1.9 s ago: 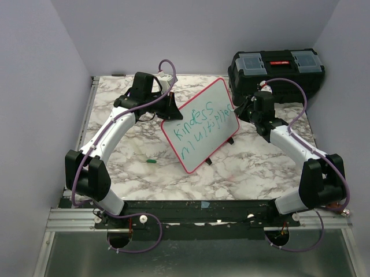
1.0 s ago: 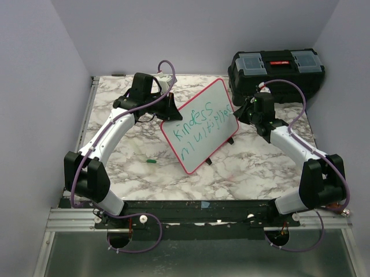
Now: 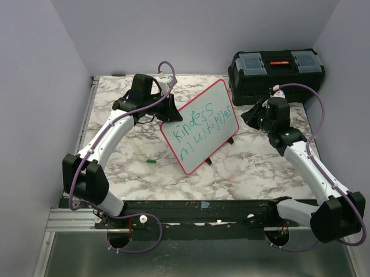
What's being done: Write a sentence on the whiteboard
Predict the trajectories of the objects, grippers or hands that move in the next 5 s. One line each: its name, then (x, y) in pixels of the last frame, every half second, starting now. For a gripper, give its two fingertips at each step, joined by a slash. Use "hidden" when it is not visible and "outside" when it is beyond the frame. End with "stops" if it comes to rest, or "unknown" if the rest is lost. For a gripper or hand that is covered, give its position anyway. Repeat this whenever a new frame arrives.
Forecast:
red-framed whiteboard: (201, 126) (200, 128) (202, 129) (205, 130) (207, 134) stops
white marker pen: (246, 117) (248, 120) (249, 122) (248, 123) (248, 124) (248, 124) (248, 124) (248, 124) stops
robot's left gripper: (181, 117)/(181, 118) (179, 122)/(179, 122) (182, 122)/(182, 122) (184, 123)/(184, 123) (181, 133)/(184, 133) (179, 135)/(184, 136) (173, 126)/(183, 128) (130, 132)/(150, 127) (129, 157)/(136, 147) (138, 166)/(142, 159) (142, 166)/(146, 160)
robot's right gripper: (243, 115)/(244, 116) (245, 120)/(247, 120) (247, 121)/(248, 121) (246, 122)/(247, 122) (246, 123)/(247, 123) (245, 124)/(247, 124) stops

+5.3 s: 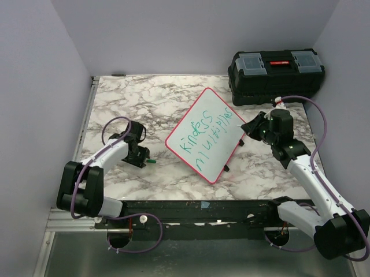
white marker pen: (246, 127) (246, 129) (246, 130) (245, 130) (244, 130) (240, 126) (236, 118) (211, 120) (195, 127) (181, 134) (172, 138)
green marker cap: (151, 161) (152, 162) (152, 161) (152, 162) (152, 165) (154, 162) (153, 154) (154, 145) (155, 144) stops
robot's left gripper: (145, 164)/(148, 158) (150, 163)/(152, 159) (152, 160)/(152, 159) (153, 162)/(153, 161) (152, 164)/(152, 163) (154, 162)/(154, 161) (152, 152)/(153, 152) (154, 144)/(154, 143) (156, 141)/(156, 140) stops
robot's right gripper: (243, 126)/(244, 127) (243, 129)/(244, 130) (243, 130)/(244, 130) (243, 129)/(244, 129) (241, 130)/(243, 130) (238, 125)/(239, 125) (235, 116)/(236, 116) (203, 122)/(204, 122) (175, 140)/(176, 139) (171, 138)/(172, 137) (171, 139)/(172, 138)

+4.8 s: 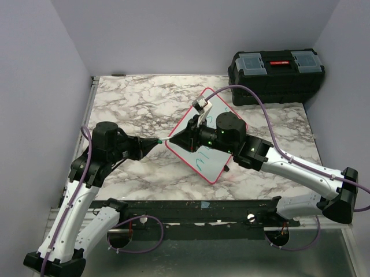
white marker pen: (172, 138) (173, 139) (173, 139) (172, 139) (169, 138) (167, 139) (166, 139) (161, 134) (156, 125) (154, 124) (146, 135)
green marker cap: (157, 141) (157, 141) (157, 140) (156, 139) (154, 137) (153, 138) (154, 136) (150, 131) (143, 124) (142, 124) (134, 133)
robot's left gripper: (157, 141)/(157, 140) (157, 141)/(157, 140) (157, 140)/(157, 139) (157, 140)/(157, 139) (155, 138)/(155, 137) (154, 139)/(154, 138) (156, 137)/(156, 137) (153, 132)/(152, 132) (146, 124)/(146, 123) (144, 125)/(144, 124) (140, 128)/(140, 128)
robot's right gripper: (170, 139)/(171, 138) (171, 139)/(172, 138) (172, 140)/(173, 139) (171, 140)/(172, 139) (168, 139)/(169, 138) (165, 140)/(166, 139) (163, 139)/(164, 139) (156, 134)/(158, 133) (149, 126)/(151, 126) (143, 133)/(160, 125) (160, 127)/(180, 118)

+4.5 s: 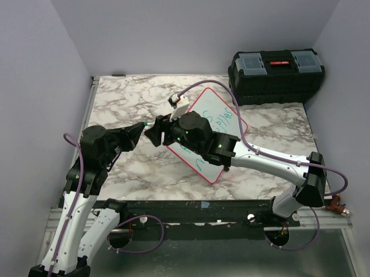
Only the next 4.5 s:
white marker pen: (154, 124) (146, 136) (137, 148) (132, 161) (135, 171) (138, 171) (139, 171) stops
green marker cap: (142, 124) (133, 134) (124, 144) (120, 154) (127, 161) (130, 160) stops
robot's left gripper: (144, 125)/(143, 124) (142, 128)/(141, 128) (120, 134)/(120, 133) (114, 150)/(114, 150) (123, 157)/(124, 157) (127, 157)/(128, 156) (119, 157)/(135, 147) (119, 152)/(138, 143) (110, 144)/(132, 140) (110, 143)/(133, 141)
robot's right gripper: (145, 132)/(158, 126) (158, 128)/(178, 119) (180, 132)/(200, 126) (188, 136)/(208, 131) (197, 139)/(217, 134) (201, 141)/(221, 137) (203, 141)/(223, 137) (208, 144)/(226, 140) (209, 144)/(227, 142) (207, 147)/(225, 144)

